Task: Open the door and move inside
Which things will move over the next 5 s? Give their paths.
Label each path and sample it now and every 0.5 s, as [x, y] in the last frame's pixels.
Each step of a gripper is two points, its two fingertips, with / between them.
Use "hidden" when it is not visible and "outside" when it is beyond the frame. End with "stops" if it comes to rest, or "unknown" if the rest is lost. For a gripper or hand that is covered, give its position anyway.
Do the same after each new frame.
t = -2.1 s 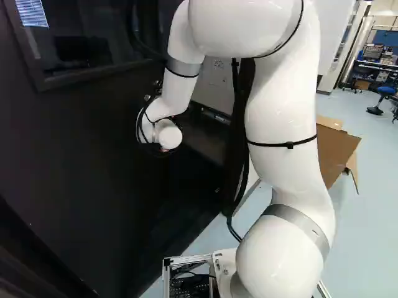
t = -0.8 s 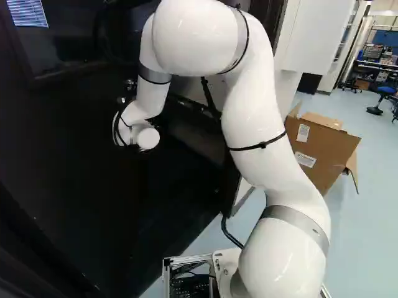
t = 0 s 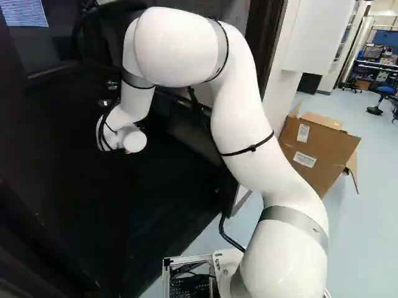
dark door with window and lever handle: [70, 138] [63, 141] [55, 145] [46, 149] [39, 154] [32, 160] [26, 167] [23, 172] stops
robot's right gripper: [102, 118]/[130, 116] [92, 122]/[121, 118] [79, 127]/[110, 121] [66, 132]/[99, 124] [56, 136]/[91, 127] [45, 140]/[82, 129] [41, 142]/[78, 130] [60, 138]/[96, 129] [79, 135]/[113, 129] [92, 134]/[125, 129] [103, 134]/[135, 128]

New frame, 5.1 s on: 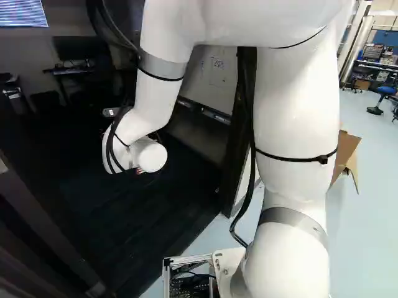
robot's right gripper: [105, 134]/[136, 128] [114, 133]/[144, 127] [121, 132]/[151, 126] [128, 132]/[157, 125] [140, 131]/[169, 124] [152, 129]/[180, 124] [164, 126]/[191, 122] [175, 125]/[201, 122] [185, 124]/[212, 123] [194, 123]/[220, 123] [200, 123]/[227, 122]

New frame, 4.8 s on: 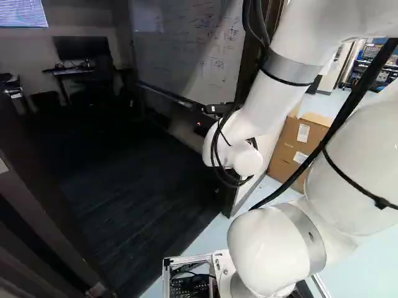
dark door with window and lever handle: [23, 172] [23, 172] [28, 169] [34, 165] [44, 158] [71, 140] [97, 130] [108, 128] [110, 129] [100, 134] [87, 141]

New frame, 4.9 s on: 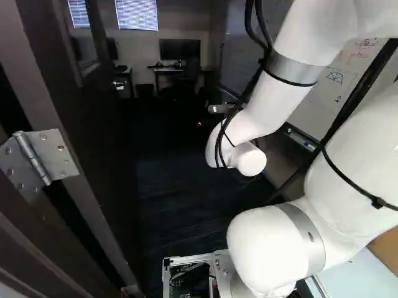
dark door with window and lever handle: [89, 140] [81, 145] [78, 150] [72, 156] [65, 164] [58, 175] [53, 187] [45, 204] [36, 225] [28, 244] [25, 251]

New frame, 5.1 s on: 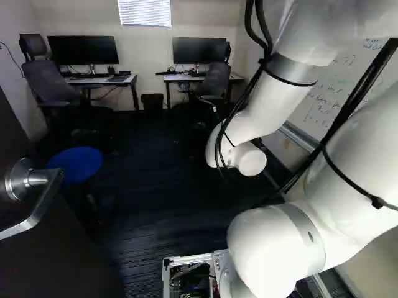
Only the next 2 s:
robot's right gripper: [200, 123]/[226, 121] [200, 123]/[226, 121] [200, 123]/[226, 122] [203, 129]/[229, 127] [206, 134]/[232, 133]

